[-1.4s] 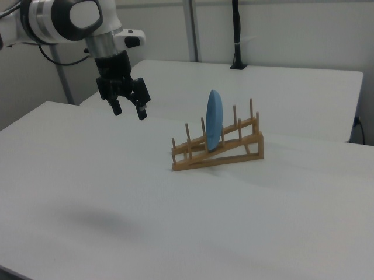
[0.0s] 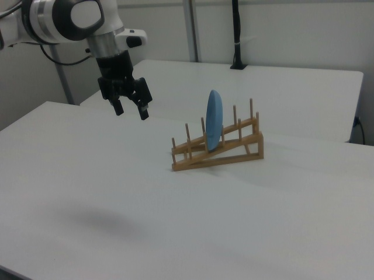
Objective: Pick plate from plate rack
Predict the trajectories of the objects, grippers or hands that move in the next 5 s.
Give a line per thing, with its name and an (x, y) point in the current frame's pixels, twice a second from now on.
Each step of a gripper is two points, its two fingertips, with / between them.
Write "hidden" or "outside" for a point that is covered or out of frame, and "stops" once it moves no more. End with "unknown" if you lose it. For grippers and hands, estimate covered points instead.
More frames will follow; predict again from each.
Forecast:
blue plate: (214, 121) (214, 121) (214, 121) (214, 121) (214, 121) (214, 117) (216, 111) (220, 102) (190, 116) (159, 130) (122, 166)
gripper: (145, 118)/(122, 114) (168, 115)/(145, 111) (206, 115)/(189, 111) (222, 115)/(209, 112) (223, 116)/(216, 115) (222, 118)/(217, 117) (222, 117)/(220, 117) (232, 107)/(231, 107) (225, 97)/(224, 96) (185, 130)/(184, 130) (150, 170)/(149, 170)

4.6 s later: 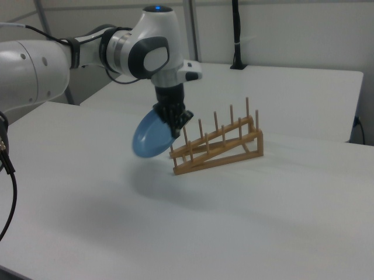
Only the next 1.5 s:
blue plate: (155, 132) (118, 170) (101, 191) (94, 203)
gripper: (179, 136)/(178, 135) (147, 174)/(146, 173) (130, 198)/(128, 198) (144, 191)/(126, 189)

